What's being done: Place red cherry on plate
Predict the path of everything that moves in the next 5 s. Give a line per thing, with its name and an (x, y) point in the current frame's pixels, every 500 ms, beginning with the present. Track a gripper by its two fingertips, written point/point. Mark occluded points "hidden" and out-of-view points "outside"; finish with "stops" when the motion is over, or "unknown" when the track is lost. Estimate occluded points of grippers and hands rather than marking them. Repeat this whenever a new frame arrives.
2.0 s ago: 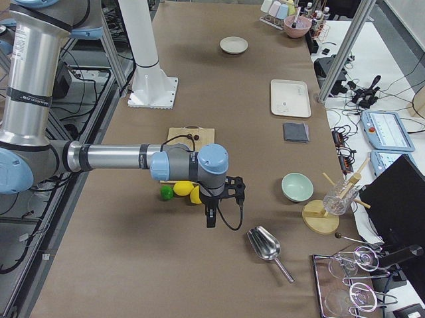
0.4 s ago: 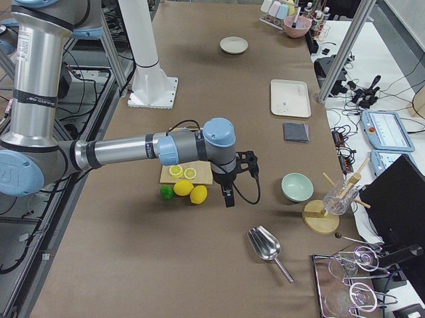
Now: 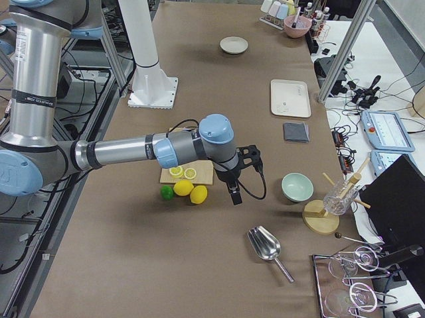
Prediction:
round cream plate: (234, 45) (234, 45) (234, 45) (234, 45) (234, 45) (234, 45) (235, 45) (237, 45) (239, 45) (239, 49) (235, 64)
robot's left gripper: outside outside outside (240, 9)/(237, 14) (236, 26)/(234, 30) (236, 36)/(234, 39) (235, 40)/(234, 41) (234, 40)/(234, 41) (236, 40)/(236, 40) (240, 42)/(240, 42) (239, 60)/(239, 60)
robot's right gripper: (232, 182)/(238, 203) (229, 184)/(235, 206) (231, 175)/(234, 196) (229, 160)/(229, 178) (227, 155)/(227, 172) stops

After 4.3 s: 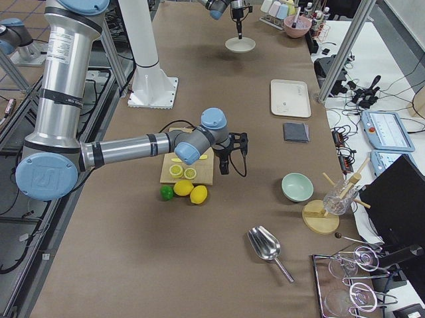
round cream plate: (240, 44) (236, 60) (232, 75) (227, 90) stops
robot's left gripper: (239, 40)/(239, 40) (240, 53)/(240, 53) (231, 75)/(231, 75) (227, 83)/(227, 83) (228, 82)/(228, 83) (235, 62)/(236, 66) (243, 27)/(242, 34) (246, 15)/(244, 22) stops
robot's right gripper: (227, 155)/(227, 173) (227, 155)/(227, 173) (227, 155)/(227, 173) (227, 156)/(227, 173) (228, 154)/(227, 172) (231, 141)/(229, 158) (217, 126)/(213, 142) (199, 128)/(195, 142) (192, 130)/(189, 143) (189, 134)/(188, 140) (189, 134)/(188, 139)

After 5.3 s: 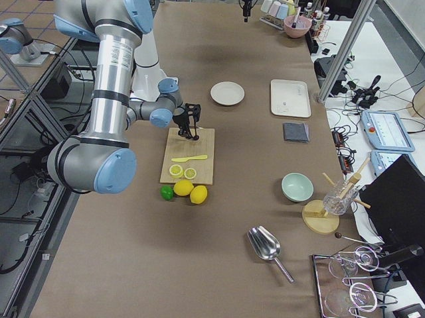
dark red cherry pair: (193, 137) (198, 125) (202, 113) (208, 102) (216, 97) (225, 92) (230, 90) (231, 90) (231, 90) (232, 89) hidden
robot's left gripper: (247, 17)/(245, 23) (247, 18)/(244, 24) (245, 17)/(242, 22) (244, 4)/(241, 10) outside outside stops
robot's right gripper: (189, 134)/(188, 139) (191, 132)/(190, 132) (197, 117)/(197, 117) (203, 99)/(203, 100) (209, 88)/(209, 88) (222, 87)/(221, 87) (227, 89)/(227, 89) (228, 88)/(226, 91) (231, 84)/(226, 94) (243, 101)/(242, 113) (246, 139)/(247, 153)

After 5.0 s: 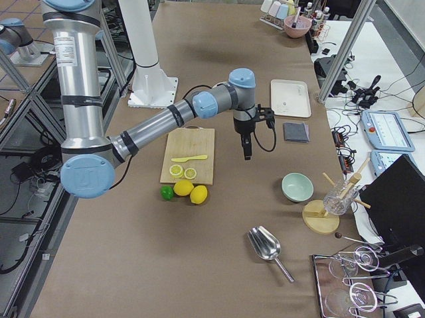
robot's right gripper: (245, 143)/(247, 158) (239, 182)/(239, 205) (231, 206)/(237, 230) (224, 207)/(231, 231) (222, 209)/(229, 233) (220, 214)/(226, 239) (223, 212)/(228, 237) (221, 214)/(227, 240) (220, 215)/(225, 241) (218, 215)/(223, 241) (217, 216)/(221, 242)

